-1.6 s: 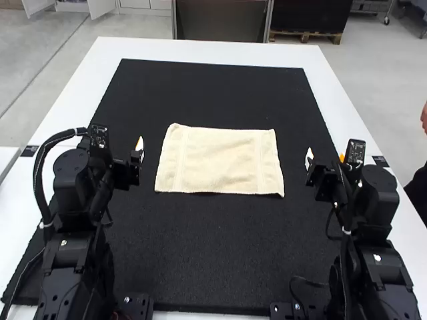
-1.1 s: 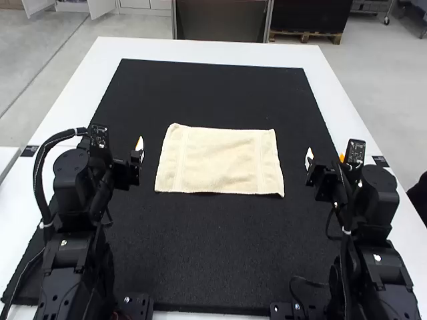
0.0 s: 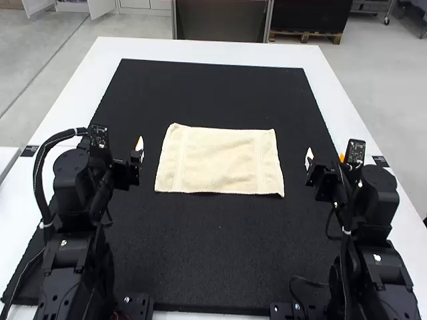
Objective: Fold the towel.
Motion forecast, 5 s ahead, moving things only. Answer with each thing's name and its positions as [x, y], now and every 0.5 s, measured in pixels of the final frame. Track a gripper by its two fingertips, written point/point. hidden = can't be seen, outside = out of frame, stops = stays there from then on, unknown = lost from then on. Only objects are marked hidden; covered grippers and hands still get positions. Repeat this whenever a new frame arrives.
robot's left gripper: [107, 136]/[140, 140] [109, 138]/[140, 136] [93, 103]/[126, 96] [50, 22]/[107, 38] outside [177, 72]/[201, 69] [164, 91]/[188, 95] [158, 103]/[180, 107] [160, 100]/[182, 104] [161, 126]/[181, 129] [168, 119]/[180, 121]
robot's right gripper: [311, 150]/[343, 151] [311, 149]/[342, 151] [315, 132]/[351, 127] [317, 98]/[358, 81] outside/[348, 3] [270, 79]/[291, 82] [266, 105]/[285, 100] [264, 123]/[279, 120] [263, 125]/[275, 122] [263, 126]/[275, 123] [266, 128]/[272, 127]

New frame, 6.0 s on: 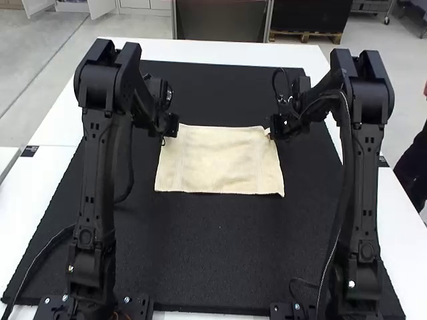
cream towel: [220, 160] [225, 148] [229, 135] [231, 130] [231, 137] [232, 148] [233, 153] [232, 154] [231, 154] [229, 155] [227, 156]
robot's left gripper: [172, 125]/[172, 125] [176, 113]/[176, 113] [178, 83]/[178, 83] [175, 82]/[175, 82] [173, 107]/[173, 107] [175, 127]/[175, 127] [176, 139]/[176, 139] [173, 143]/[173, 143] [173, 141]/[175, 142] [158, 138]/[180, 144] [129, 101]/[154, 105]
robot's right gripper: [267, 129]/[267, 129] [274, 94]/[274, 94] [284, 99]/[284, 99] [288, 93]/[288, 93] [294, 108]/[294, 108] [294, 133]/[294, 133] [292, 134]/[292, 134] [286, 140]/[286, 140] [285, 140]/[285, 140] [282, 136]/[302, 133] [303, 134]/[323, 136]

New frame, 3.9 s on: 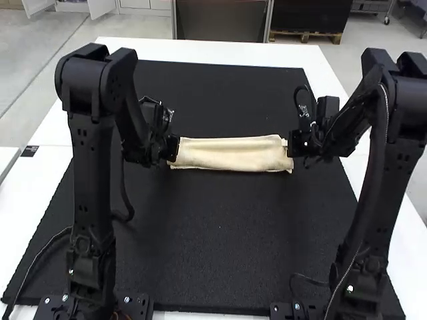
cream towel: [232, 153] [229, 155] [227, 156] [226, 157] [226, 157] [226, 157] [231, 155] [234, 151] [228, 144] [216, 142] [206, 149]
robot's left gripper: [174, 142]/[174, 142] [158, 139]/[180, 145] [130, 102]/[155, 106] [133, 108]/[158, 112] [120, 94]/[147, 97] [118, 86]/[146, 90] [119, 88]/[146, 92] [119, 88]/[146, 93] [118, 87]/[146, 91] [117, 97]/[145, 101] [118, 98]/[146, 102]
robot's right gripper: [285, 138]/[285, 138] [283, 141]/[301, 138] [300, 131]/[320, 133] [284, 145]/[301, 147] [281, 157]/[297, 160] [274, 151]/[288, 152] [285, 152]/[285, 152] [288, 128]/[288, 128] [259, 126]/[259, 126] [227, 109]/[227, 109] [200, 135]/[200, 135]

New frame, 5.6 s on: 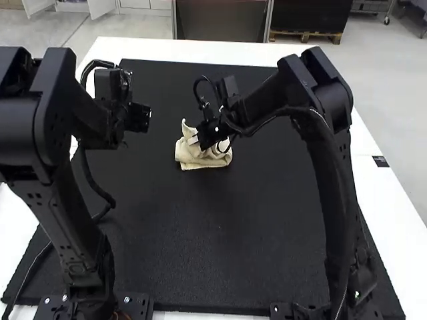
robot's left gripper: [120, 103]/[148, 107] [120, 101]/[148, 106] [129, 102]/[156, 107] [142, 93]/[169, 100] [137, 91]/[164, 96] [129, 87]/[157, 92] [129, 88]/[157, 93] [129, 78]/[157, 83] [141, 66]/[169, 73] [149, 64]/[176, 71] [138, 71]/[166, 77]
robot's right gripper: [189, 138]/[189, 138] [182, 144]/[196, 133] [186, 120]/[199, 109] [205, 100]/[212, 95] [195, 120]/[195, 120] [188, 140]/[188, 140] [186, 147]/[186, 147] [183, 147]/[184, 146] [197, 84]/[213, 74] [215, 79]/[233, 72] [194, 123]/[206, 116]

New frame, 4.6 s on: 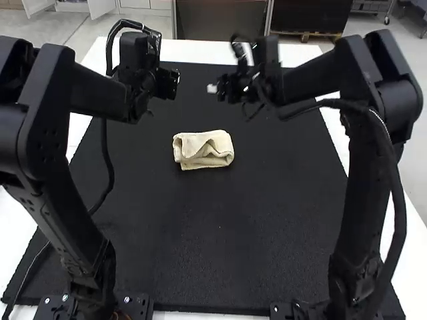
robot's left gripper: [148, 64]/[176, 71] [134, 74]/[163, 79] [133, 74]/[162, 79] [130, 76]/[158, 81] [127, 69]/[156, 73] [127, 66]/[156, 71] [140, 29]/[172, 34] [101, 6]/[142, 5] [81, 48]/[124, 44] [102, 86]/[141, 98] [123, 115]/[155, 136]
robot's right gripper: [207, 86]/[223, 80] [195, 126]/[208, 119] [198, 143]/[211, 136] [197, 152]/[210, 144] [195, 154]/[210, 145] [192, 117]/[209, 108] [239, 49]/[261, 45] outside [339, 43]/[378, 45] [323, 104]/[359, 102] [305, 137]/[338, 125]

